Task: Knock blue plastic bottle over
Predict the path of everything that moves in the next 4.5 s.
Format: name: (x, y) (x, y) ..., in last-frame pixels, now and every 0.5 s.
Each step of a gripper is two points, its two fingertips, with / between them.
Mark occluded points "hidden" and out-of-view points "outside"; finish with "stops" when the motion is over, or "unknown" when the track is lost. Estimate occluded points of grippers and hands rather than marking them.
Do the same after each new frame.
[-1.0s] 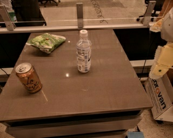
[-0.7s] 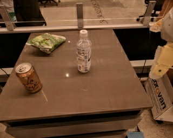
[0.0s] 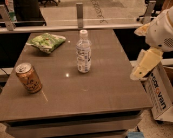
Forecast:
clear plastic bottle with blue label: (84, 53) (84, 53) (84, 53) (84, 53) (82, 51) (79, 50) (75, 50) (70, 51) (68, 51) (68, 51)
robot gripper: (132, 78)/(135, 32) (110, 80)/(115, 37) (91, 78)/(99, 41) (82, 68)/(93, 36) (74, 61)/(86, 33) (70, 58)/(82, 32) (71, 59)/(83, 33) (73, 60)/(85, 35) (81, 58)/(92, 33) (99, 55)/(106, 27)

